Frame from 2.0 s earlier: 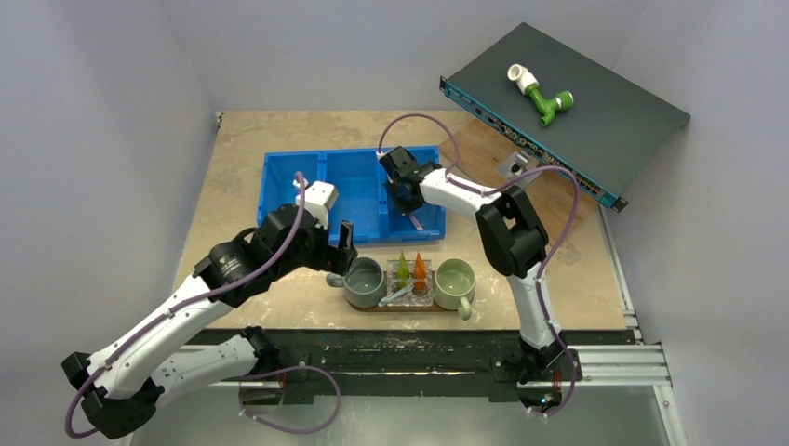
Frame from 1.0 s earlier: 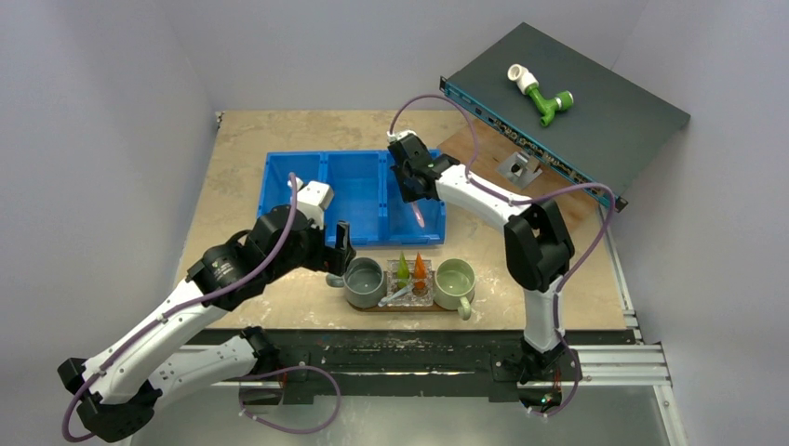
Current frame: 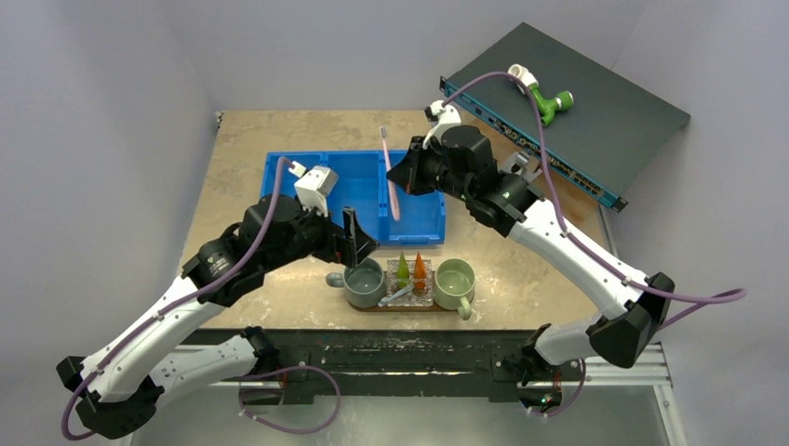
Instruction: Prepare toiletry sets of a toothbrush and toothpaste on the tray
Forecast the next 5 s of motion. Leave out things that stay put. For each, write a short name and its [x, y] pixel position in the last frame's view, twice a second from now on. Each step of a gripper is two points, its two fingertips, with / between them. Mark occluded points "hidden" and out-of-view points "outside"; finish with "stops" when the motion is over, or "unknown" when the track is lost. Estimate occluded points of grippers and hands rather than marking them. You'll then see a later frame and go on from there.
pink toothbrush: [390, 174] [376, 181] [365, 182] [363, 185] [359, 198] [354, 213] [351, 223] [348, 227] [350, 228] [360, 229] [370, 230]
robot's left gripper: [345, 231]/[377, 242] [360, 226]/[387, 234] [369, 225]/[383, 228] [374, 226]/[376, 227] [361, 239]/[362, 239] [345, 253]/[346, 254] [336, 259]/[338, 260] [334, 261]/[335, 262] [333, 261]/[334, 262] [329, 257]/[337, 265] [322, 249]/[349, 277]
robot's right gripper: [391, 173]/[391, 173] [373, 186]/[374, 186] [366, 188]/[366, 188] [365, 190]/[365, 190] [365, 190]/[379, 187] [375, 184]/[393, 180] [368, 193]/[382, 189] [358, 202]/[369, 200] [358, 201]/[363, 200] [360, 200]/[361, 200] [383, 198]/[383, 198]

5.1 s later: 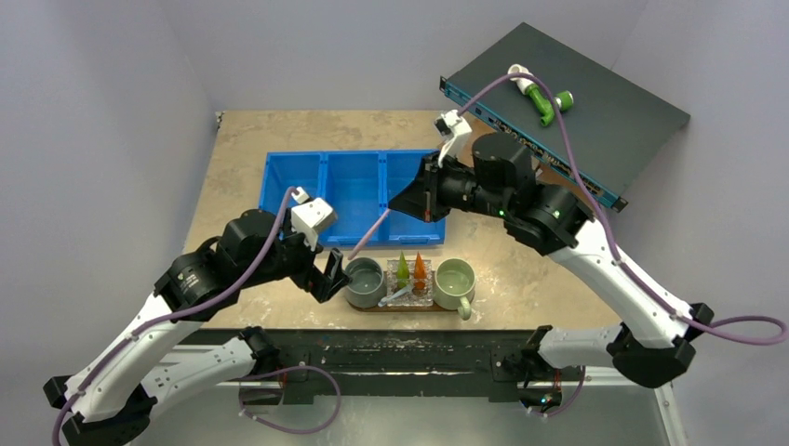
pink toothbrush: [372, 230] [412, 244] [436, 265] [437, 275] [429, 275] [423, 280] [422, 282] [421, 285] [422, 289] [425, 293] [427, 296]
robot's right gripper: [393, 200]/[393, 200] [441, 217]/[441, 217] [455, 241]/[455, 241] [447, 258]/[448, 257] [437, 257]/[438, 256] [427, 266]/[428, 266] [424, 272]/[425, 272] [424, 273]/[425, 272] [423, 275]/[424, 274] [423, 280]/[431, 274] [420, 282]/[433, 271]

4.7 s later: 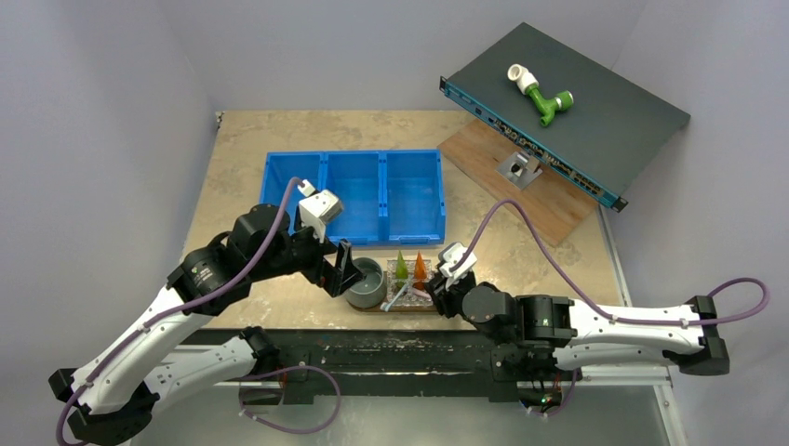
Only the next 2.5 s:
robot's left gripper: [337, 249]/[365, 274] [337, 247]/[365, 272] [327, 229]/[360, 254] [300, 193]/[340, 207] [266, 195]/[309, 205] [262, 228]/[302, 239]
robot's right gripper: [423, 283]/[433, 275] [417, 276]/[434, 263] [395, 238]/[426, 217] [415, 149]/[450, 138] [459, 152]/[492, 145] [461, 203]/[496, 187]

